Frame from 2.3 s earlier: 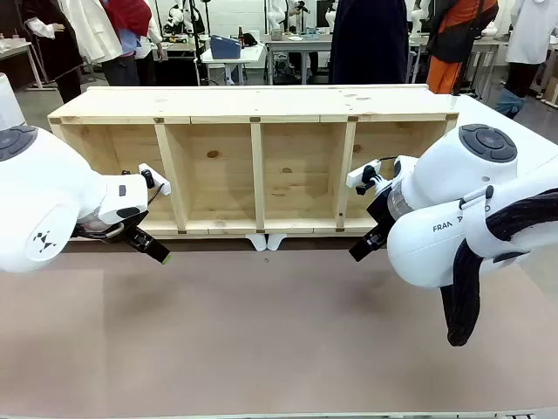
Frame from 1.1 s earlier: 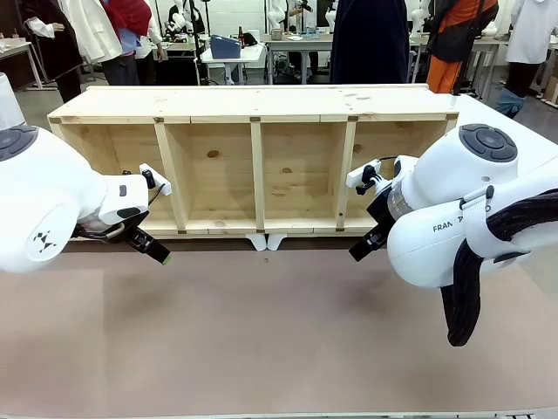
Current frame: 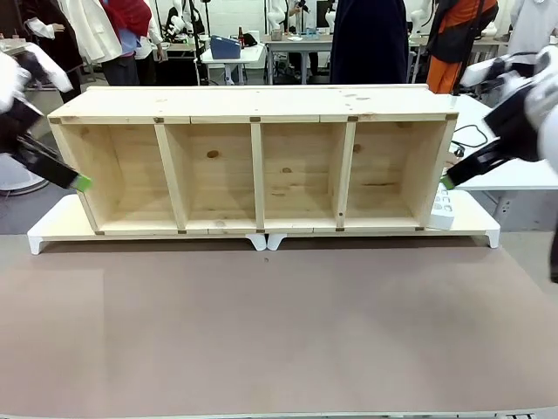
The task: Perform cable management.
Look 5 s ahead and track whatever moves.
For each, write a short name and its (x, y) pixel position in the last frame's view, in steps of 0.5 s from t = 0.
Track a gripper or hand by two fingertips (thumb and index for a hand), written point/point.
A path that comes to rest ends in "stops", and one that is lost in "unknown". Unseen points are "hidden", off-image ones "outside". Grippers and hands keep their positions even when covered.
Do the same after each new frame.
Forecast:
black power cable with plug: (471, 140) (473, 135) (468, 134) (464, 133) hidden (461, 102) hidden hidden hidden hidden hidden
human hand: (456, 155)/(459, 161) (462, 147)/(465, 155) (454, 144)/(456, 152) (450, 141)/(452, 146) outside (451, 99)/(455, 107) outside outside outside outside outside
robot's left gripper: (101, 190)/(71, 165) (28, 201)/outside (23, 203)/outside stops
robot's right gripper: (470, 169)/(433, 187) (532, 182)/(494, 200) (540, 184)/(502, 203) stops

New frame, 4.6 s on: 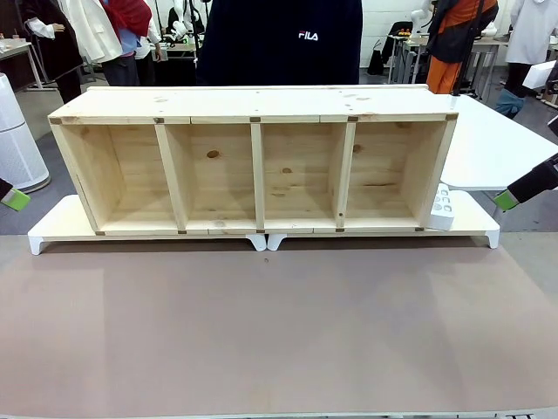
black power cable with plug: hidden hidden hidden hidden (189, 242) (184, 251) (177, 267) (171, 278) (163, 281) stops

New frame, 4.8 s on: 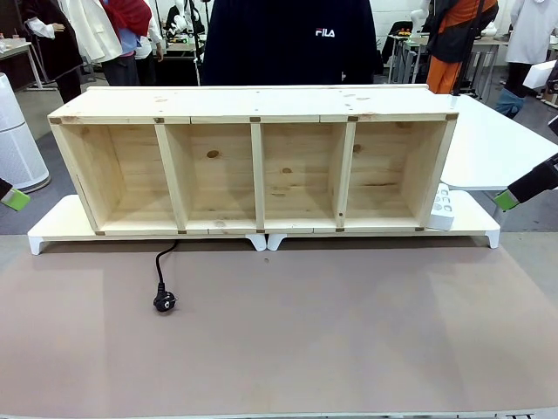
robot's right gripper: (540, 184)/(502, 203) (534, 181)/(496, 201) (476, 156)/(433, 177) (378, 143)/(335, 163) (281, 169)/(235, 189) (219, 212)/(171, 229) (191, 239)/(142, 256) (196, 222)/(149, 240) stops

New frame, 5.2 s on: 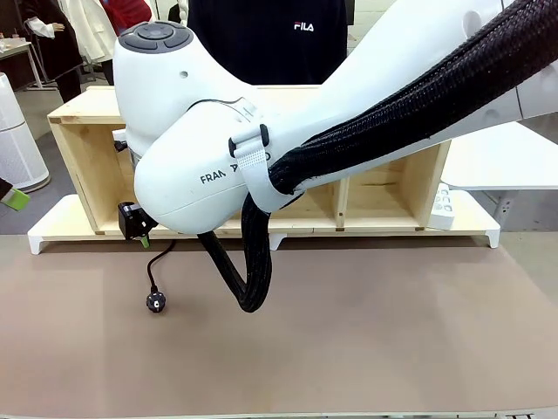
robot's right gripper: (195, 224)/(148, 242) (173, 236)/(123, 252) (171, 258)/(124, 273) (177, 265)/(131, 280) (174, 274)/(127, 289) (175, 274)/(128, 288) (175, 274)/(129, 288) (174, 271)/(131, 287) (173, 284)/(132, 300) (174, 285)/(132, 299) (172, 290)/(146, 299)

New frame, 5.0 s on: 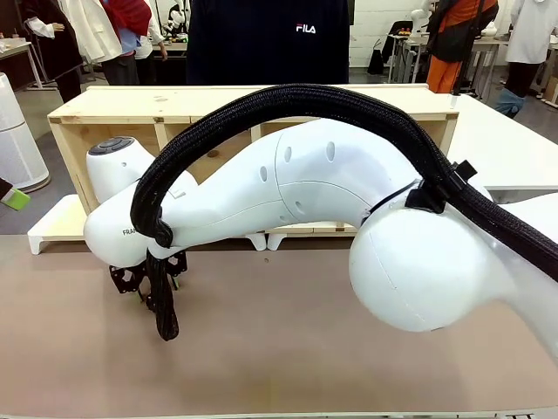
black power cable with plug: (153, 281) (154, 280) (154, 279) (154, 277) (156, 279) (158, 282) (160, 283) (160, 283) (162, 284) (177, 293) (191, 301)
robot's right gripper: (172, 290)/(146, 299) (162, 293)/(155, 295) (162, 293)/(156, 295) (160, 292)/(153, 295) (162, 291)/(156, 293) (167, 296)/(160, 299) (169, 296)/(162, 298) (169, 295)/(162, 298) (169, 295)/(162, 298) (167, 305)/(160, 308) (190, 322)/(182, 324)

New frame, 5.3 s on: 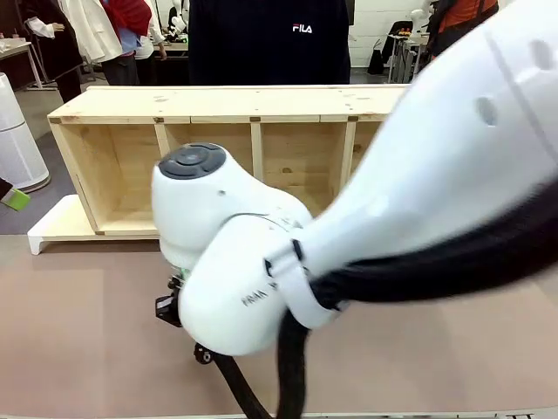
black power cable with plug: (200, 306) (225, 302) (251, 297) (267, 294) (270, 293) (284, 276) (319, 251) (355, 248) (381, 243) (390, 231) (387, 229)
robot's right gripper: (202, 329)/(194, 330) (243, 338)/(234, 337) (269, 339)/(261, 337) (276, 310)/(268, 307) (275, 314)/(267, 311) (282, 305)/(275, 302) (344, 263)/(338, 258) (432, 251)/(426, 247) (480, 244)/(473, 240) (493, 226)/(487, 221) (485, 214)/(478, 210)

